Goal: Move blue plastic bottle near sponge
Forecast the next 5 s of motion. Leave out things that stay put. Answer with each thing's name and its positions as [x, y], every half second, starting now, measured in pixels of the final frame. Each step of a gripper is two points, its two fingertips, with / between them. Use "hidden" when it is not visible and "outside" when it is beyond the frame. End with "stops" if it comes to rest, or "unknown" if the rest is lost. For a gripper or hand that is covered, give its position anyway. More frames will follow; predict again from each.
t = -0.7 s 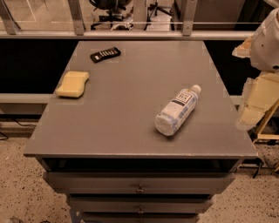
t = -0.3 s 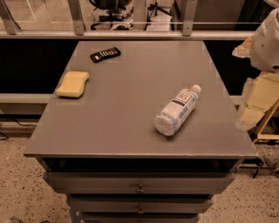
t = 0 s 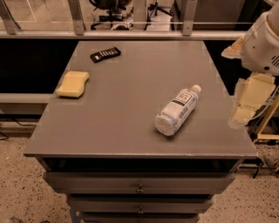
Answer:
plastic bottle with blue and white label: [177, 111] [177, 111] [177, 109] [177, 106] [177, 104] [176, 103] [176, 104] [165, 91] [154, 78] [124, 68] [102, 69]
robot gripper with cream fingers: [222, 55]/[233, 127] [187, 67]/[207, 129] [169, 80]/[192, 130] [159, 94]/[181, 132] [156, 99]/[173, 126] [157, 99]/[168, 121] [157, 100]/[168, 122] [146, 86]/[159, 109] [135, 73]/[149, 97] [104, 62]/[121, 86] [81, 64]/[100, 87]

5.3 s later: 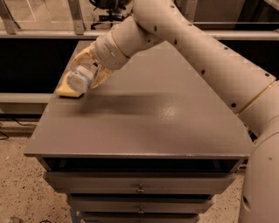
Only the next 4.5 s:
plastic bottle with blue and white label: [91, 71] [88, 74] [89, 75] [91, 76] [94, 75] [96, 77] [101, 85] [94, 85] [93, 85] [98, 85]
robot gripper with cream fingers: [70, 68]/[89, 89] [69, 70]/[89, 91] [71, 74]/[92, 92] [73, 75]/[94, 93] [74, 73]/[99, 93] [71, 67]/[106, 95] [63, 56]/[114, 98] [67, 43]/[116, 91] [71, 24]/[120, 78] [80, 16]/[128, 74]

